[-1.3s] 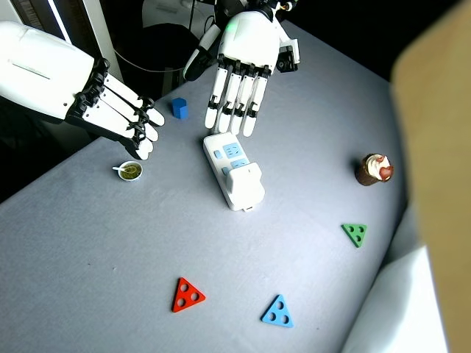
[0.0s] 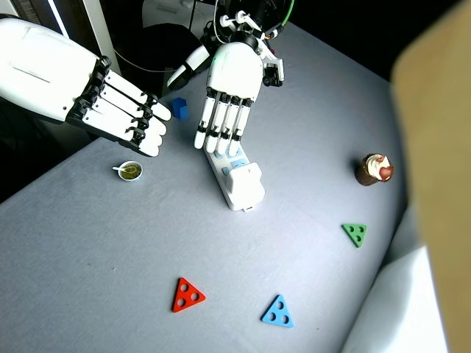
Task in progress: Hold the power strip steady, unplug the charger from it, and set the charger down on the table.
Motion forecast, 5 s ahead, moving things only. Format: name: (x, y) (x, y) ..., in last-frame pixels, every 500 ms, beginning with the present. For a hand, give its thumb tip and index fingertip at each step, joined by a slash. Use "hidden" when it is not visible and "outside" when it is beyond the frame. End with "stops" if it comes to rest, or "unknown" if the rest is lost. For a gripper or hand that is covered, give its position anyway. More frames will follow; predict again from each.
left robot hand: (127, 118)/(169, 117) (139, 135)/(185, 146) (151, 153)/(202, 176) (177, 167)/(222, 200) (199, 169)/(241, 206) (214, 170)/(256, 206) (224, 169)/(266, 198) (234, 168)/(276, 190) (231, 171)/(265, 192) (234, 168)/(261, 184) (234, 157)/(263, 174)
right robot hand: (171, 87)/(198, 146) (170, 92)/(199, 151) (170, 97)/(199, 155) stops

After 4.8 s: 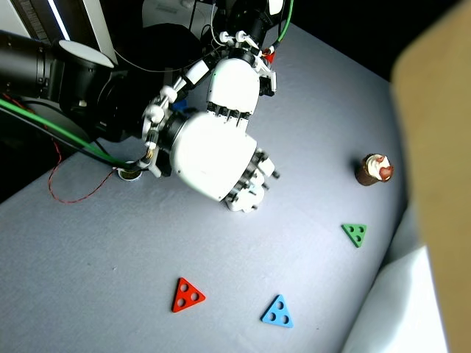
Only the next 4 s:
white charger: hidden (215, 168) (207, 179) (200, 194) (202, 194) (205, 186) stops
left robot hand: (237, 160)/(266, 176) (216, 160)/(245, 169) (194, 176)/(222, 175) (185, 194)/(219, 186) (179, 186)/(232, 178) (158, 159)/(219, 159) (127, 147)/(177, 148) (113, 138)/(158, 140) (114, 136)/(160, 139)
right robot hand: (170, 99)/(200, 156) (170, 99)/(200, 156) (170, 99)/(200, 156) (170, 99)/(200, 156) (170, 99)/(201, 156) (172, 97)/(206, 155) (178, 92)/(215, 154) (181, 81)/(225, 145) (185, 71)/(234, 136)

